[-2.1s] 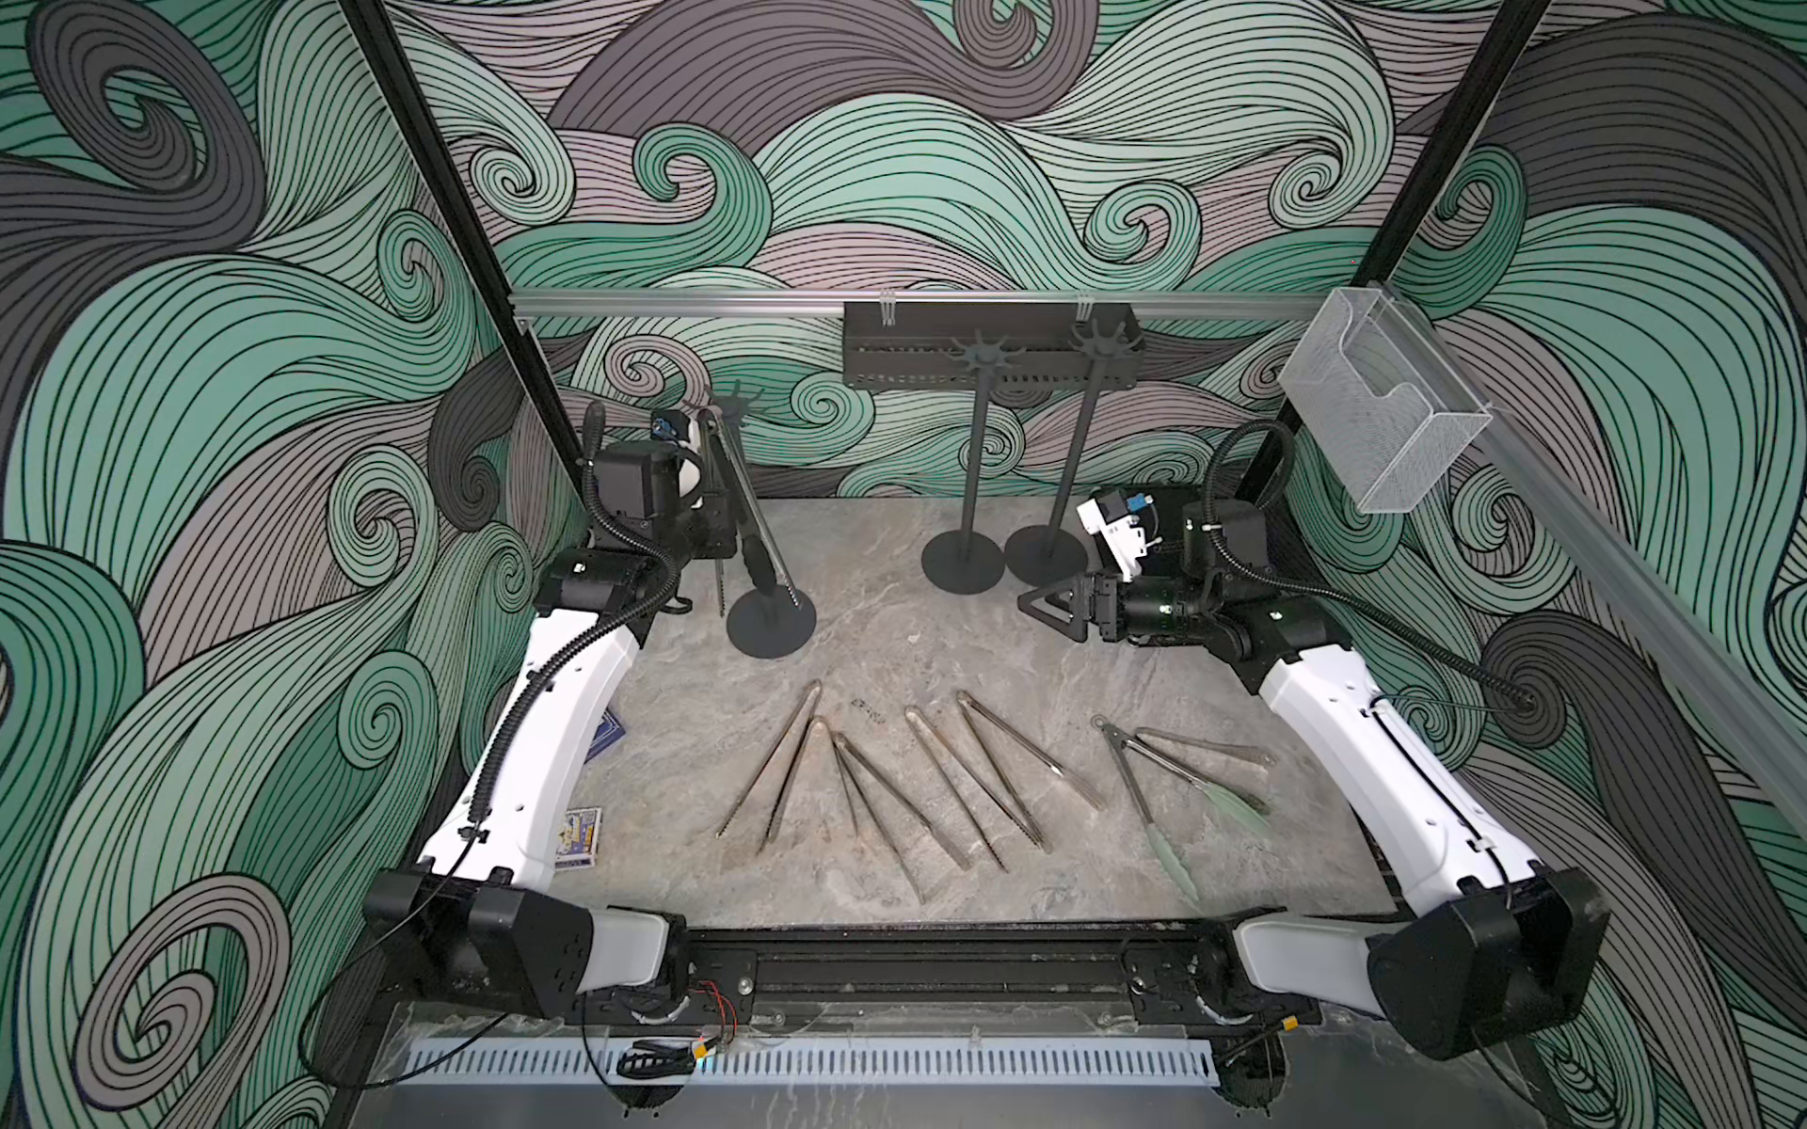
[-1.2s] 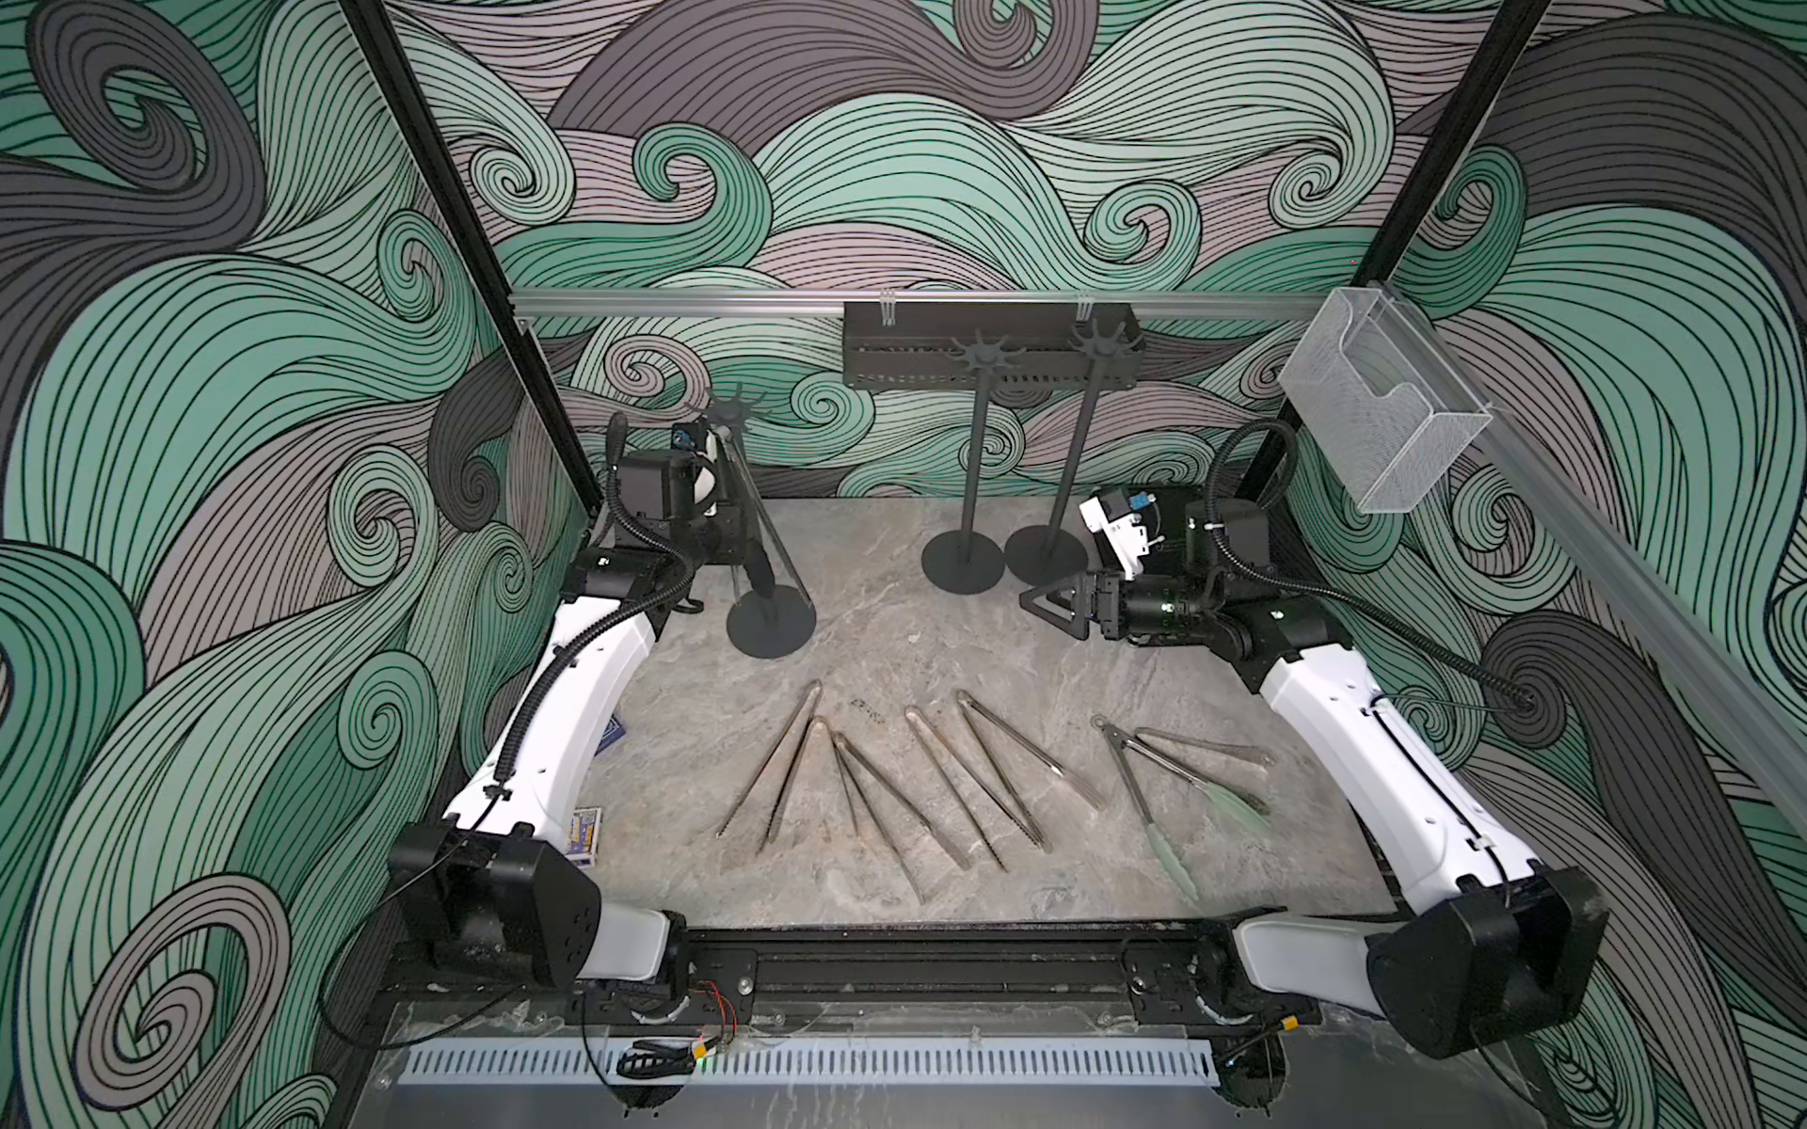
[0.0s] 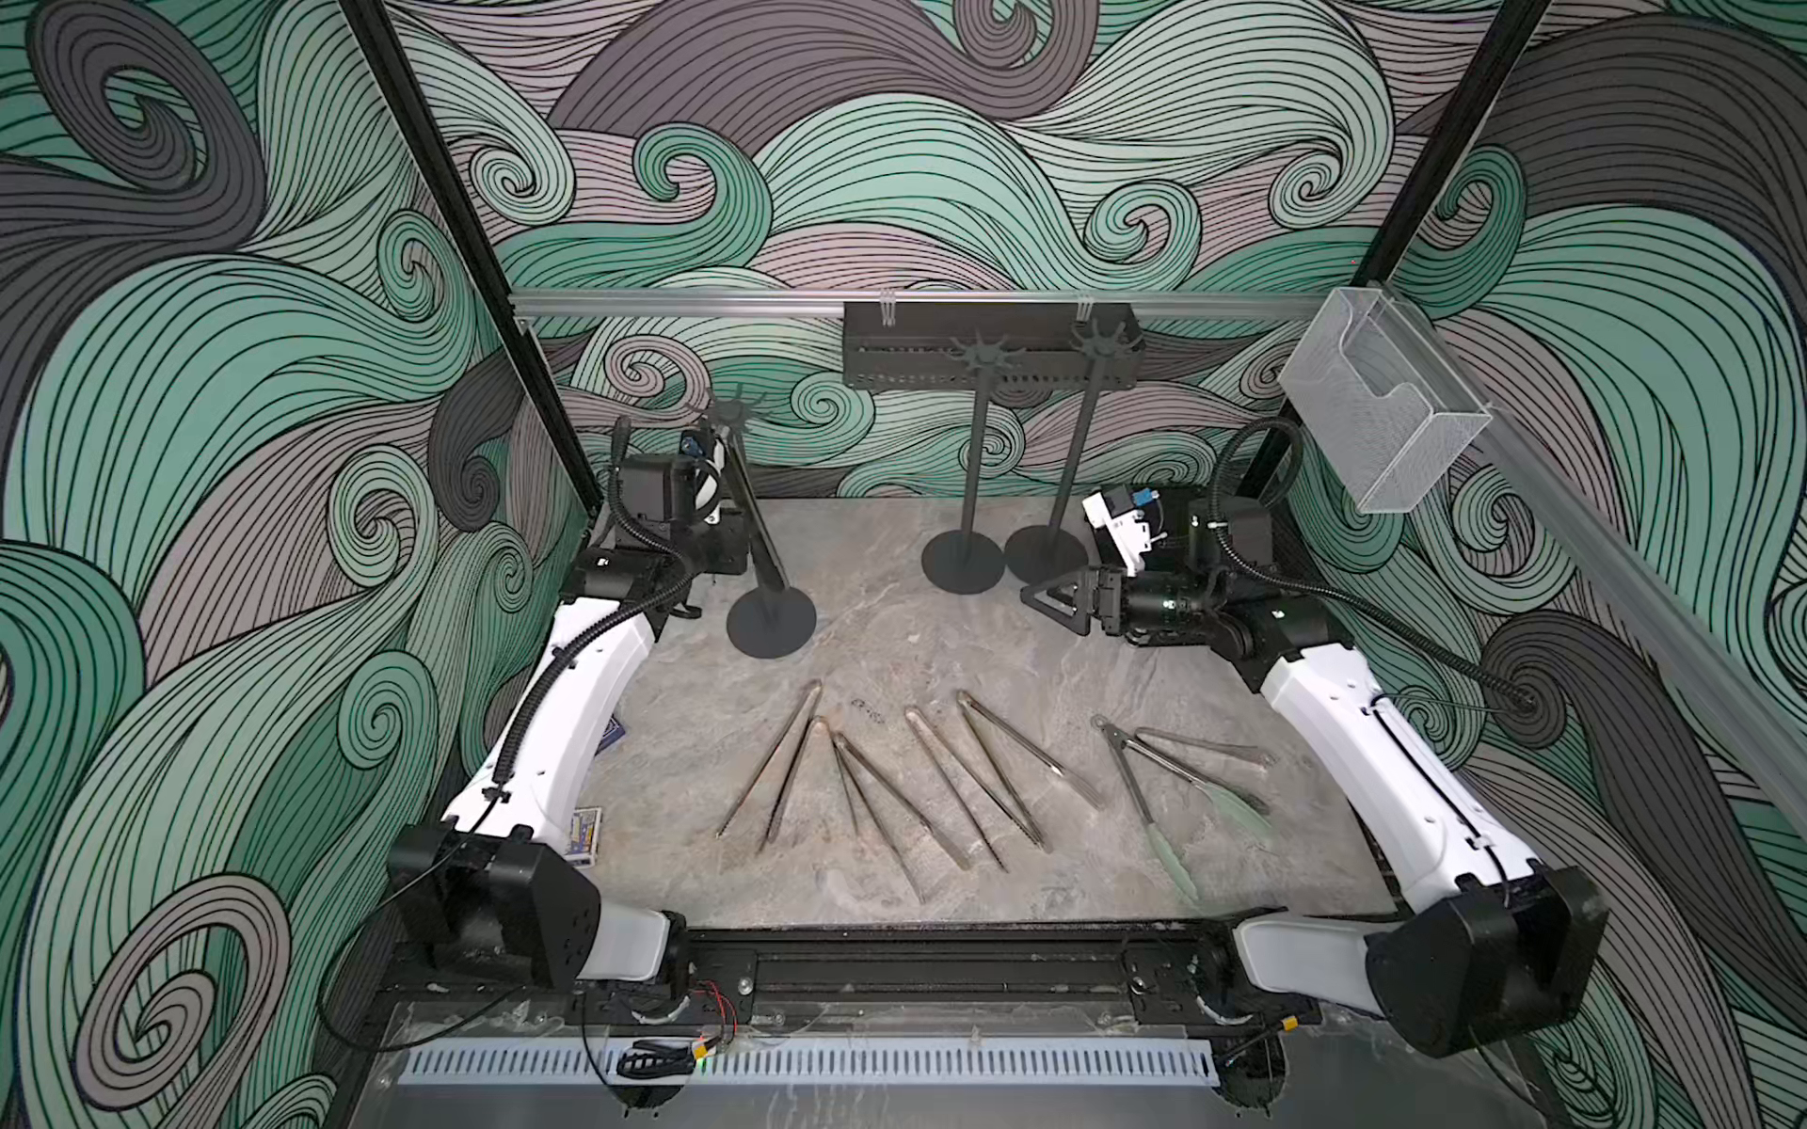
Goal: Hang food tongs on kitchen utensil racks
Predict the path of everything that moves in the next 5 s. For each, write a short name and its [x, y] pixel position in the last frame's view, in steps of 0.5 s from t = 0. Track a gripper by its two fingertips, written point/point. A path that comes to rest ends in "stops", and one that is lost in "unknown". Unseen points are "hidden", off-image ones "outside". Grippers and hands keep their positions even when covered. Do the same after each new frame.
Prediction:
mint green tongs: [1172, 802] [1172, 802] [1172, 802] [1172, 802] [1171, 803] [1169, 804] [1155, 763] [1090, 695] [992, 620] [960, 607] [947, 606]
robot's left gripper: [712, 524]/[745, 526] [687, 521]/[735, 525] [723, 589]/[767, 588] [750, 603]/[789, 602] [752, 603]/[791, 603] [752, 601]/[791, 602] [753, 603]/[792, 605] [799, 584]/[824, 601] [902, 603]/[914, 636] [947, 590]/[960, 630] [960, 595]/[962, 601]
robot's right gripper: [1024, 594]/[1048, 589] [1029, 609]/[1062, 611] [1100, 722]/[1160, 736] [1107, 770]/[1154, 786] [1110, 781]/[1140, 792] [1117, 784]/[1136, 790] [1114, 775]/[1121, 776] [1056, 627]/[1060, 627] [970, 589]/[968, 586] [944, 590]/[940, 588] [939, 588]/[935, 586]

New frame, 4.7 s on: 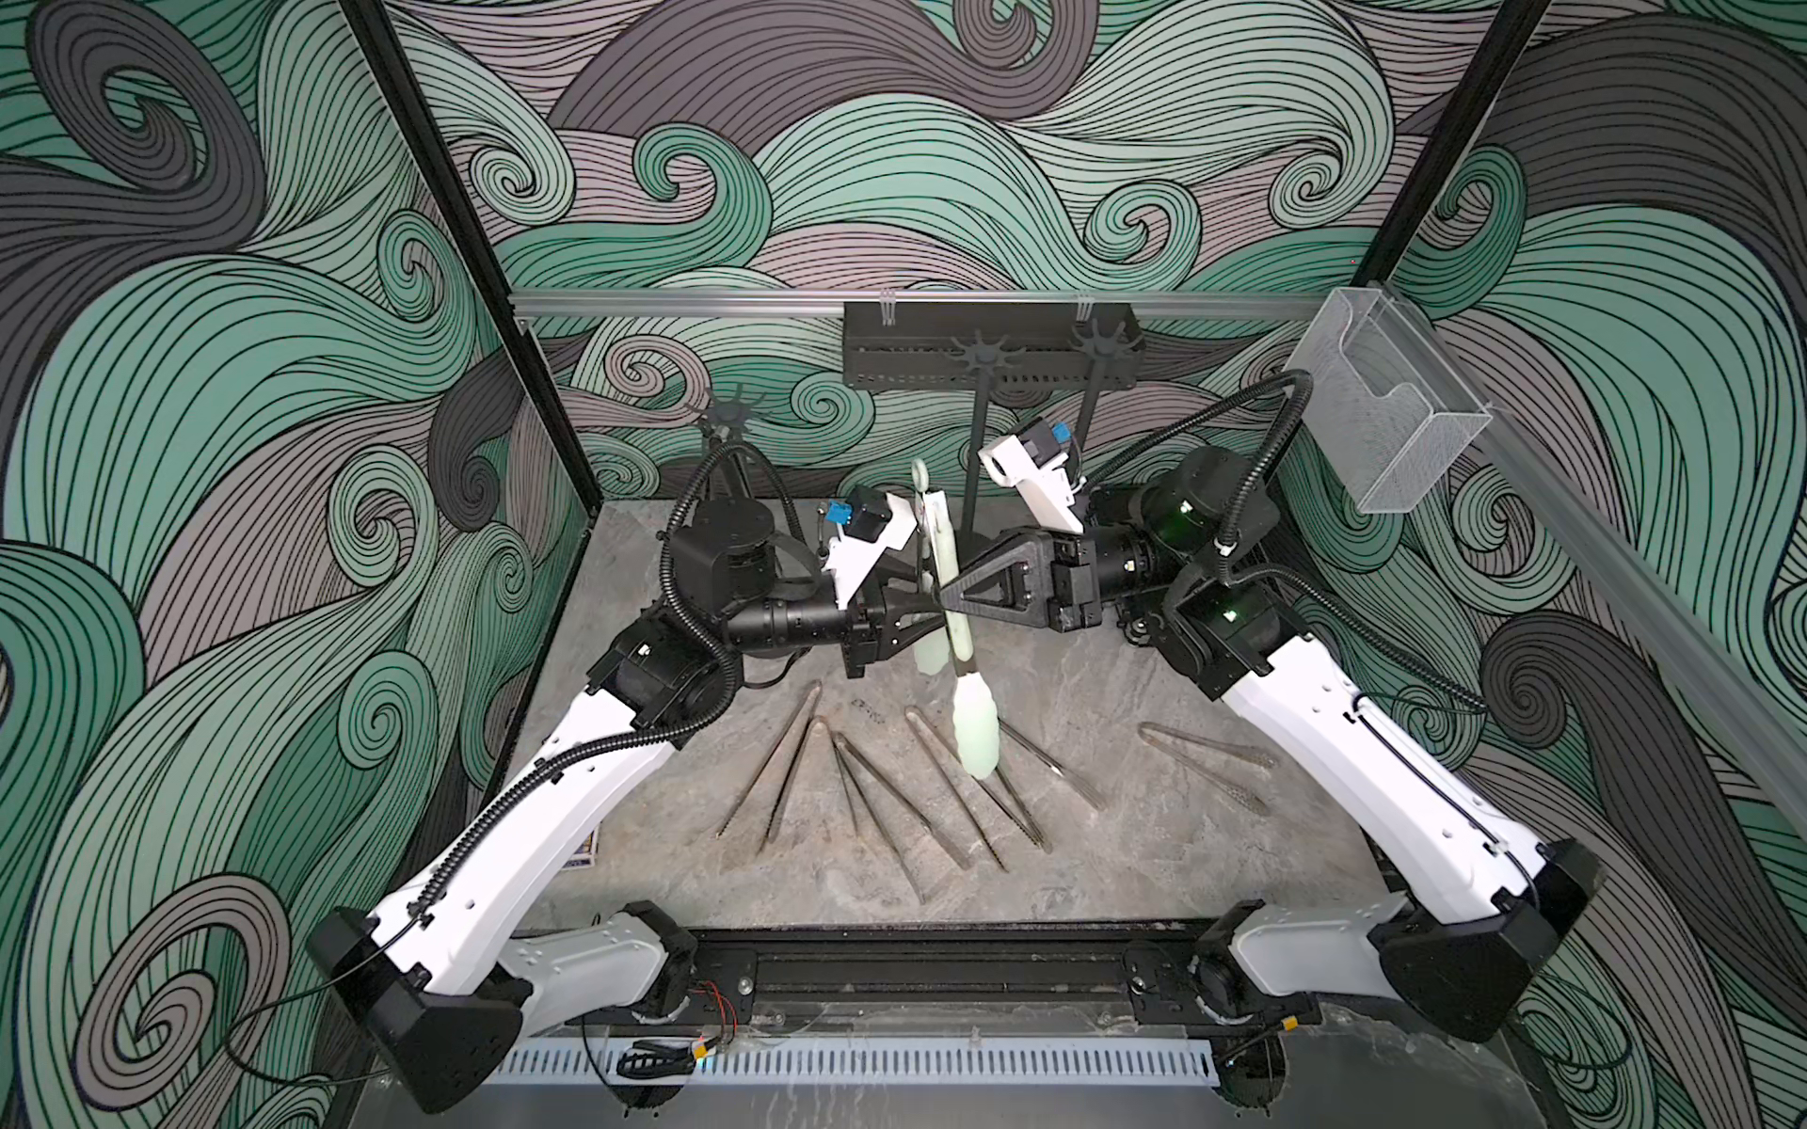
mint green tongs: [949, 612] [946, 601] [932, 550] [913, 496] [896, 462] [883, 505] [859, 518] [861, 526] [861, 530] [861, 533] [845, 524]
robot's left gripper: [954, 592]/[961, 611] [949, 587]/[952, 593] [917, 544]/[922, 547] [859, 497]/[866, 499] [843, 463]/[850, 463] [839, 522]/[846, 523] [824, 543]/[830, 543] [823, 554]/[830, 555] [824, 556]/[831, 556] [820, 559]/[871, 564] [683, 556]/[780, 574]
robot's right gripper: [940, 593]/[936, 591] [940, 580]/[936, 579] [1041, 546]/[1029, 536] [1084, 540]/[1088, 536] [1078, 550]/[1090, 550] [1022, 560]/[1036, 539] [906, 593]/[943, 554] [885, 531]/[917, 505] [884, 508]/[895, 499] [882, 503]/[890, 496] [896, 467]/[902, 460]

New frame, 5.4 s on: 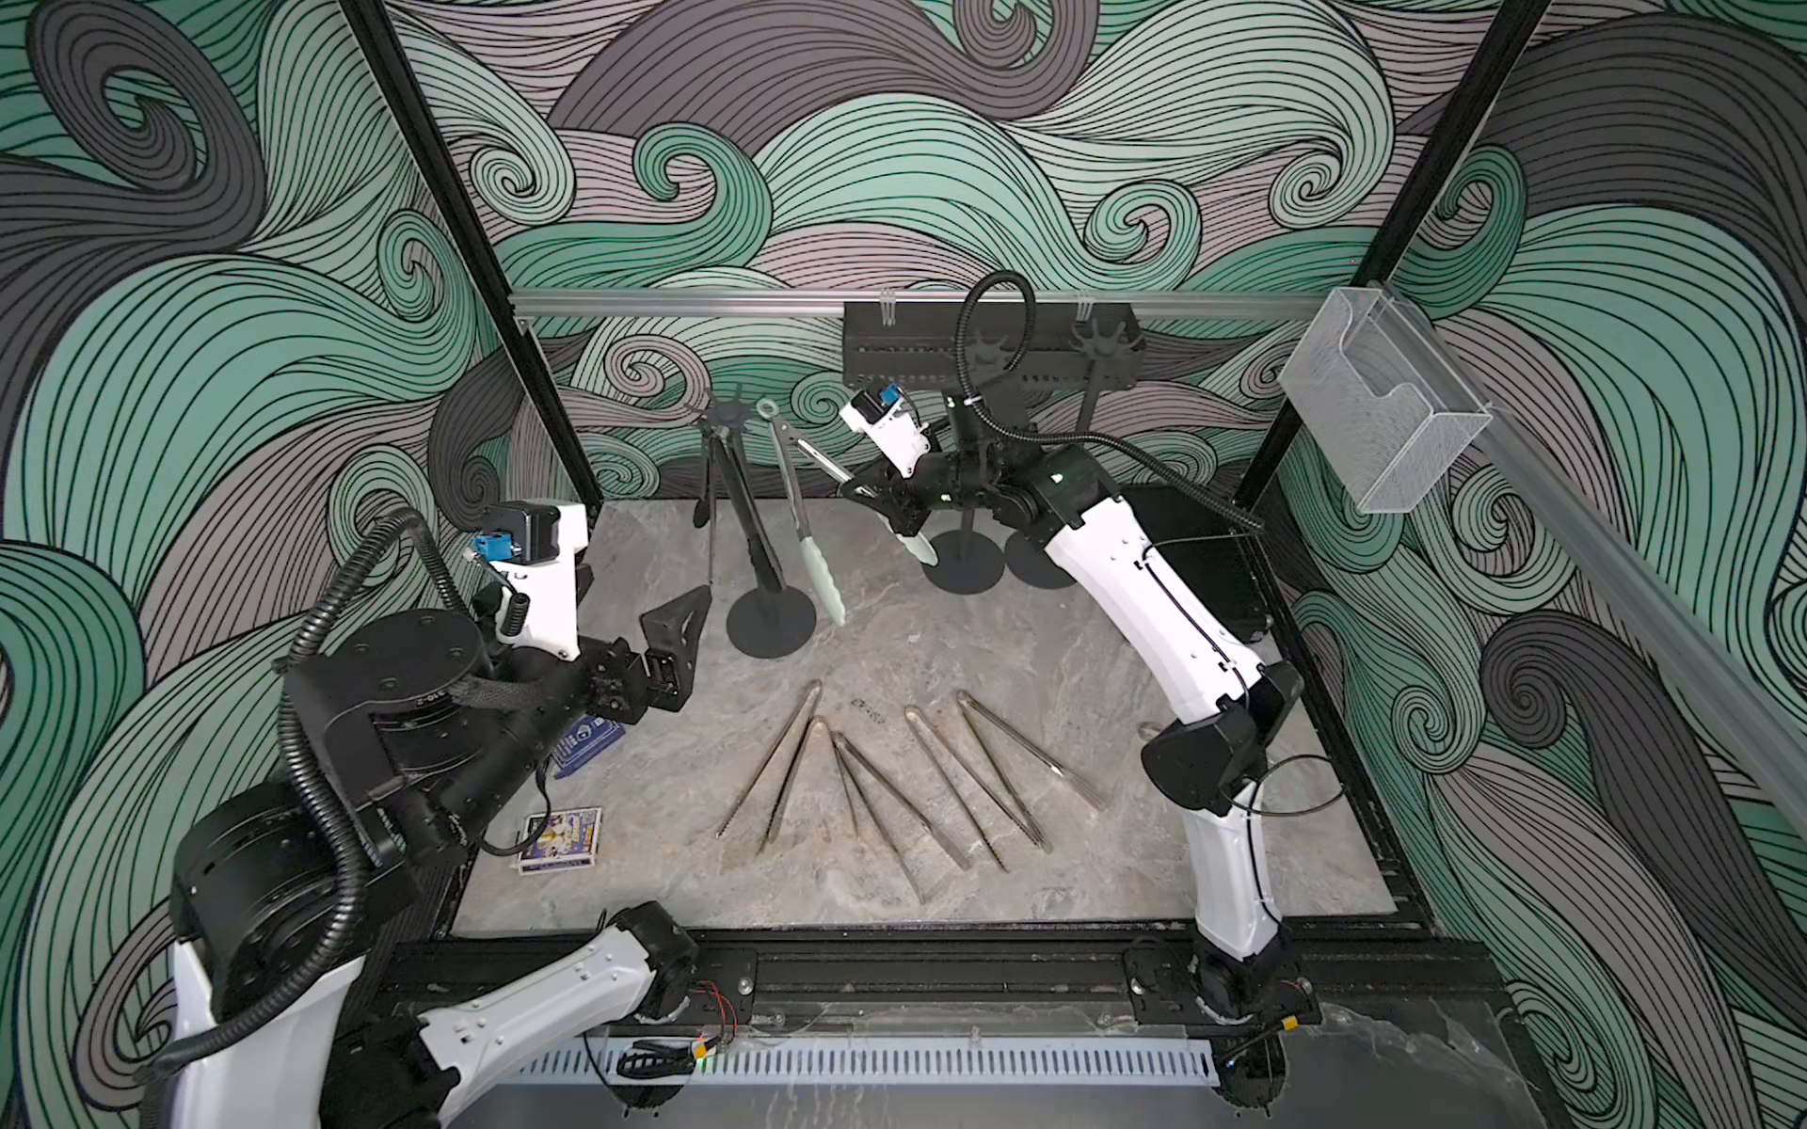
robot's left gripper: [606, 568]/[713, 589] [610, 558]/[718, 581] [622, 556]/[728, 580] [619, 555]/[726, 580] [623, 553]/[729, 580] [628, 552]/[732, 580] [633, 552]/[736, 580] stops

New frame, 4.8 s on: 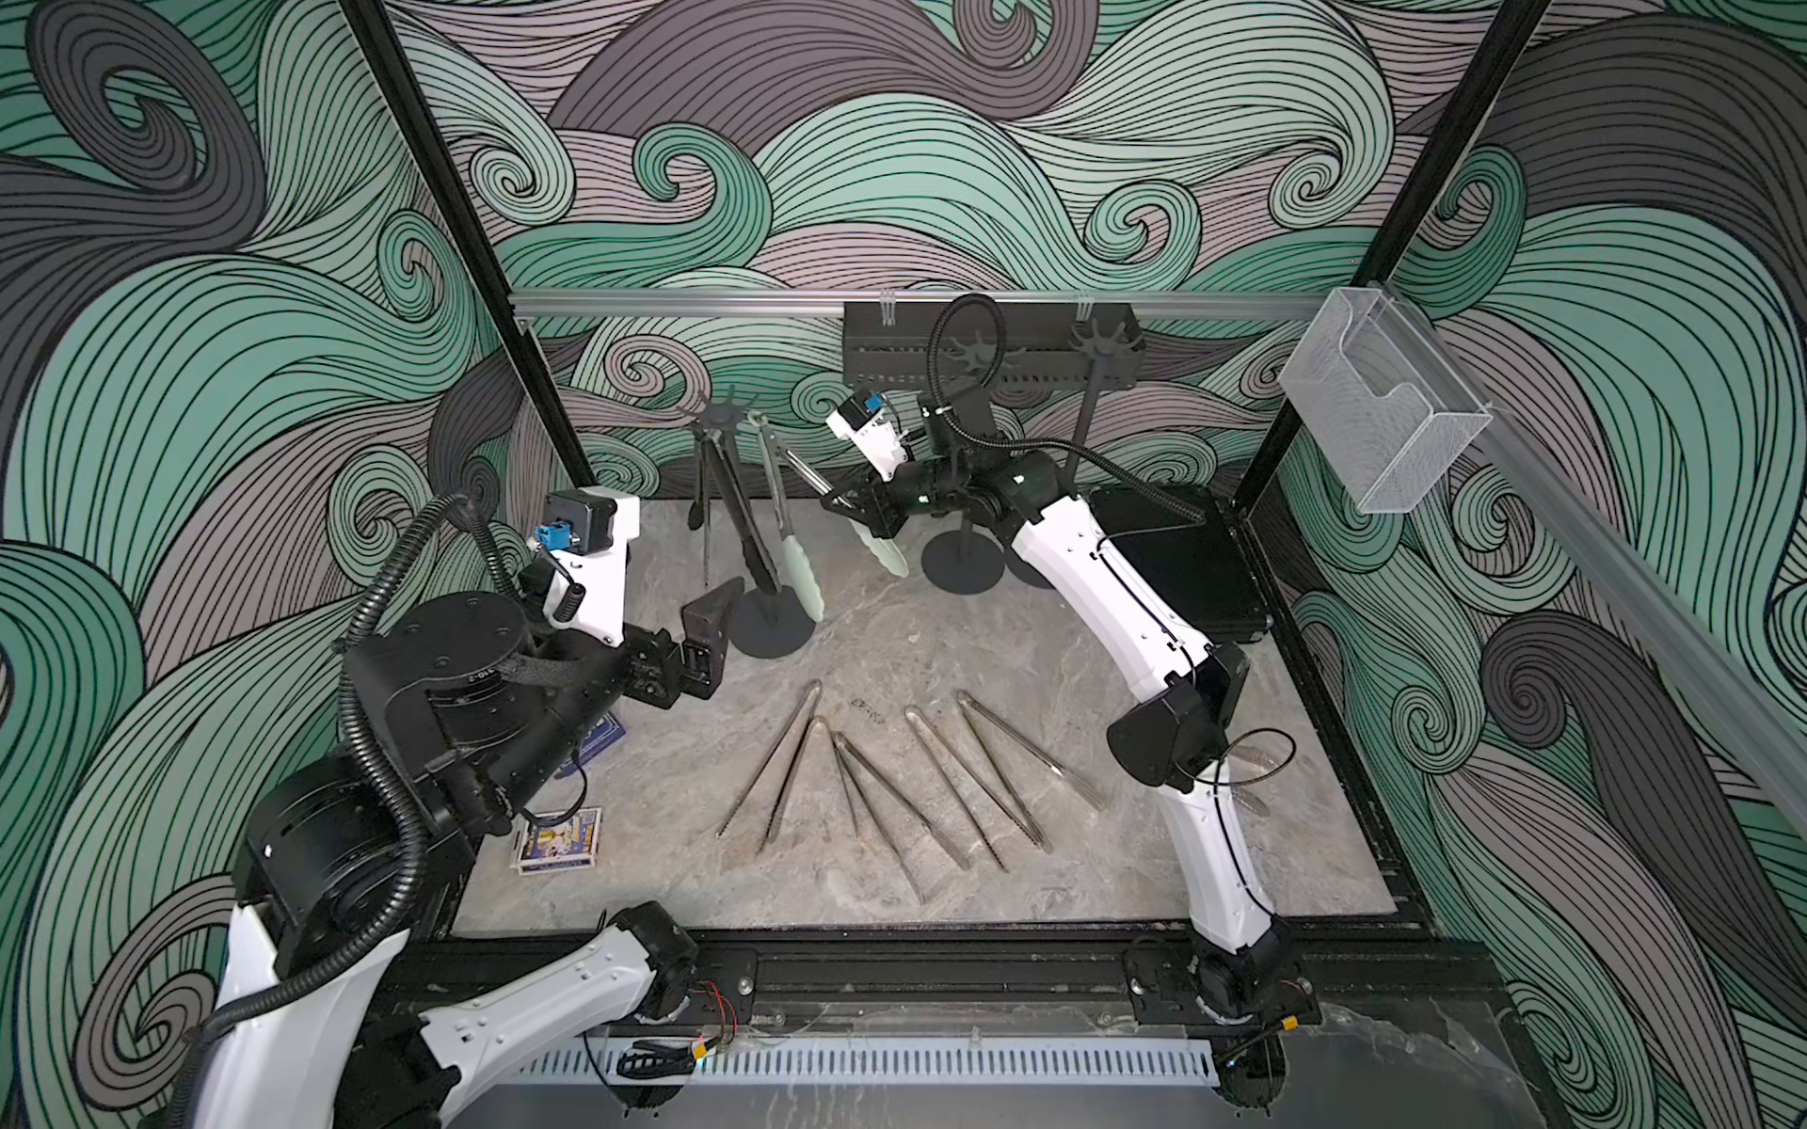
mint green tongs: [813, 519] [807, 518] [796, 511] [782, 508] stops
dark grey utensil rack: [968, 477] [968, 477] [968, 477] [968, 477] [968, 477] [968, 477] [968, 476] [964, 487] [954, 519] [923, 545] [895, 555]
robot's left gripper: [643, 549]/[745, 580] [650, 550]/[752, 582] [659, 549]/[759, 582] [660, 549]/[761, 583] [685, 556]/[782, 590] [720, 620]/[805, 653] [760, 642]/[835, 686] [775, 642]/[847, 692] [757, 633]/[833, 678] [746, 633]/[825, 671] [740, 634]/[820, 672]
robot's right gripper: [826, 501]/[830, 496] [818, 501]/[822, 497] [819, 515]/[827, 508] [818, 521]/[831, 509] [843, 556]/[866, 537] [951, 505]/[996, 490] [943, 473]/[986, 460] [966, 454]/[977, 451] [970, 479]/[979, 476] [897, 543]/[906, 538] [889, 539]/[898, 534]

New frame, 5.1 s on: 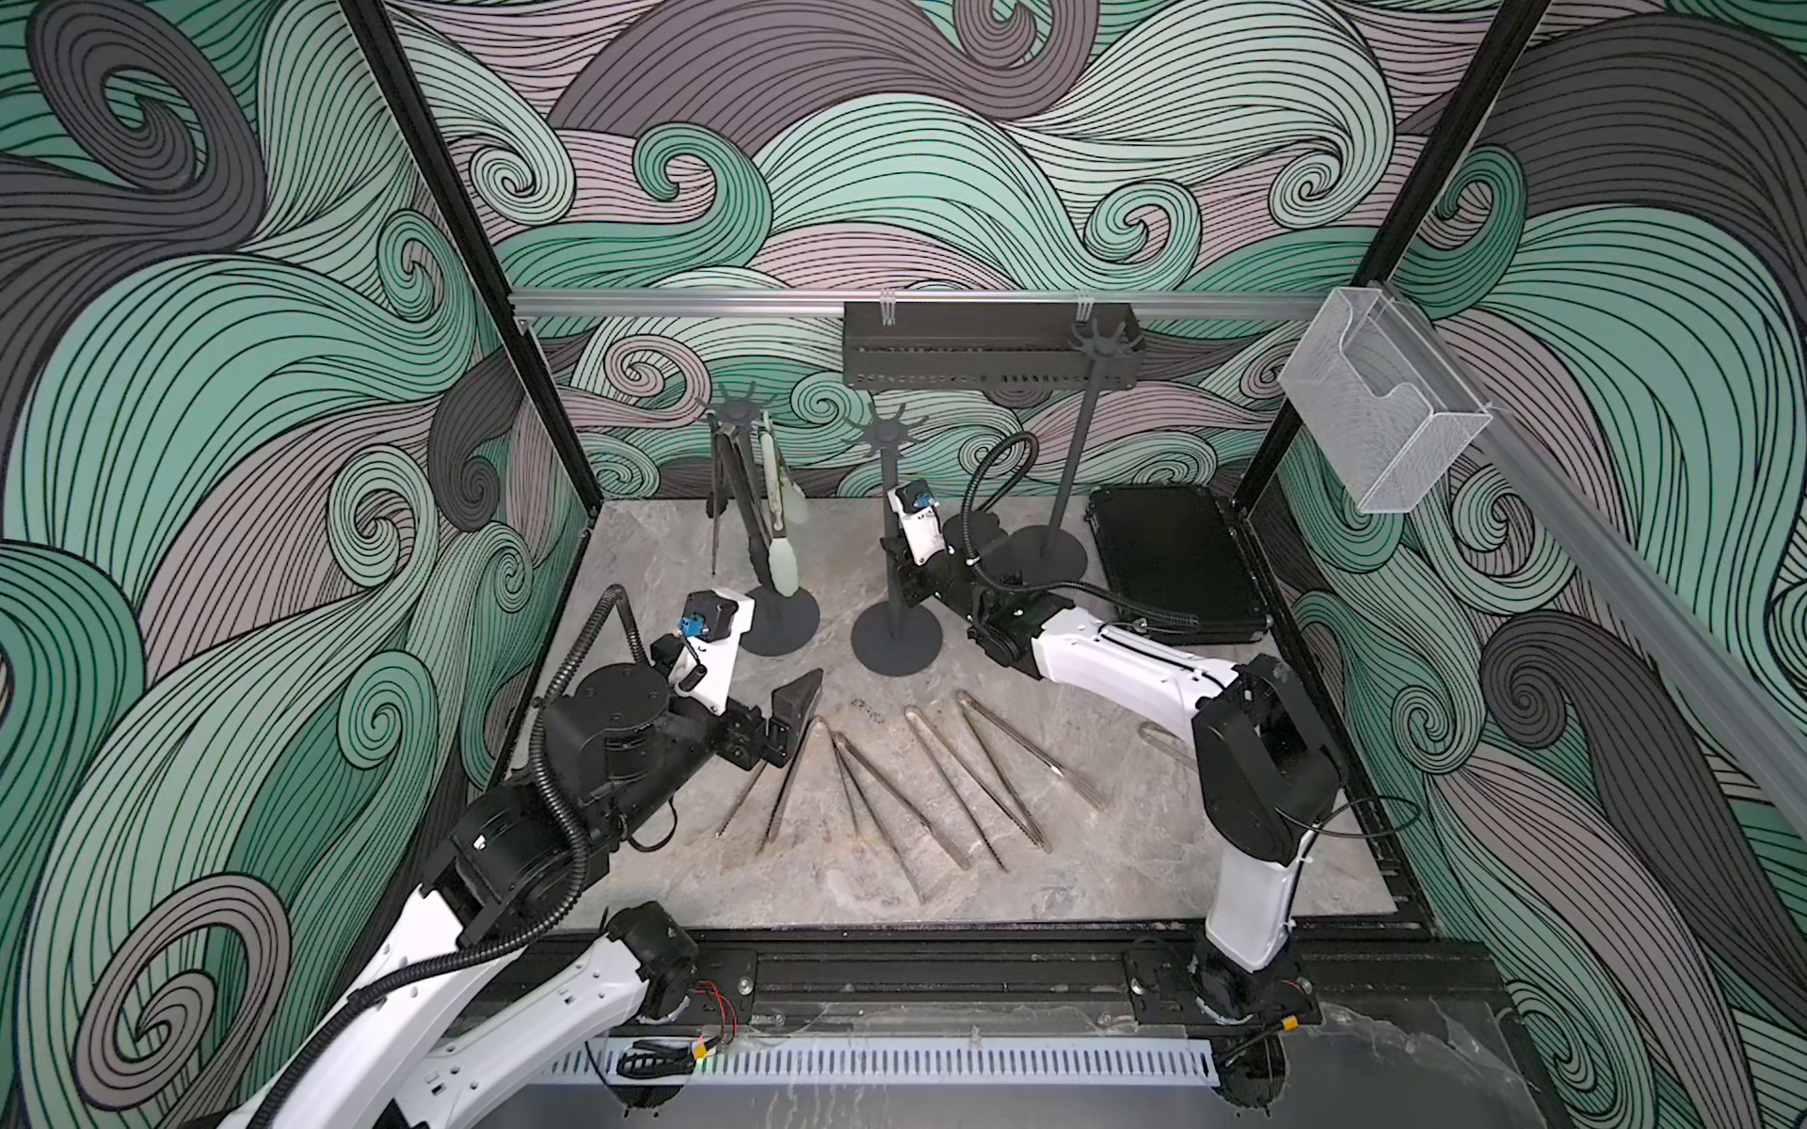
robot's left gripper: [740, 634]/[820, 672] [747, 638]/[825, 678] [746, 666]/[822, 700] [742, 705]/[813, 722] [738, 711]/[809, 725] [741, 709]/[811, 724] [747, 710]/[813, 725] [746, 725]/[800, 733] [747, 754]/[789, 755] [755, 749]/[786, 750] [780, 752]/[784, 752]
robot's right gripper: [888, 538]/[897, 533] [884, 532]/[893, 528] [886, 531]/[901, 523] [891, 520]/[913, 509] [874, 506]/[891, 498] [870, 496]/[880, 491] [858, 503]/[895, 485] [895, 531]/[958, 501] [1044, 602]/[1110, 578] [1090, 641]/[1150, 621] [1095, 641]/[1152, 623]

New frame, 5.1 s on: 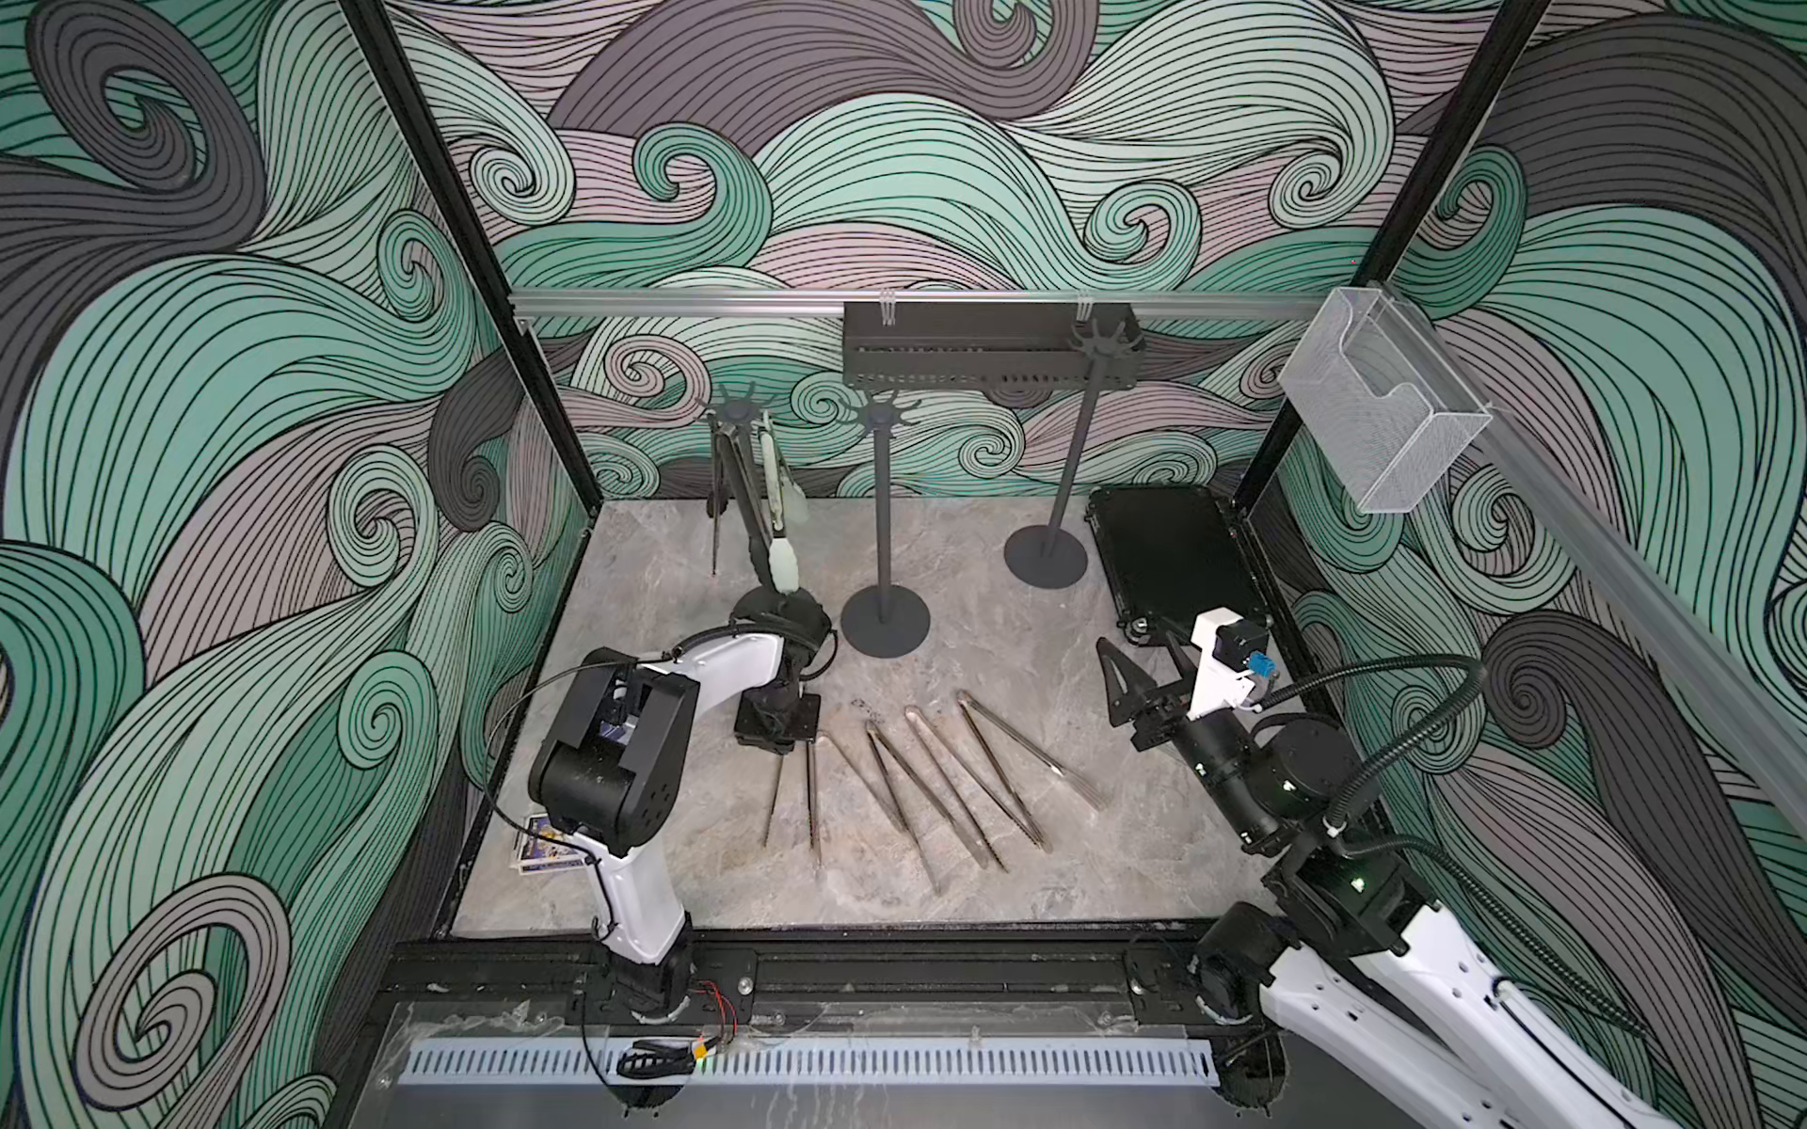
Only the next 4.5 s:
slim steel tongs: [793, 768] [799, 768] [808, 665] [832, 555] [831, 537] [829, 520] [827, 504] stops
robot's left gripper: [783, 753]/[785, 753] [787, 748]/[789, 748] [800, 645]/[801, 645] [824, 533]/[826, 534] [815, 502]/[816, 503] [821, 491]/[823, 492] [819, 490]/[821, 491] [814, 483]/[815, 483] [825, 484]/[827, 484] [829, 490]/[830, 491]

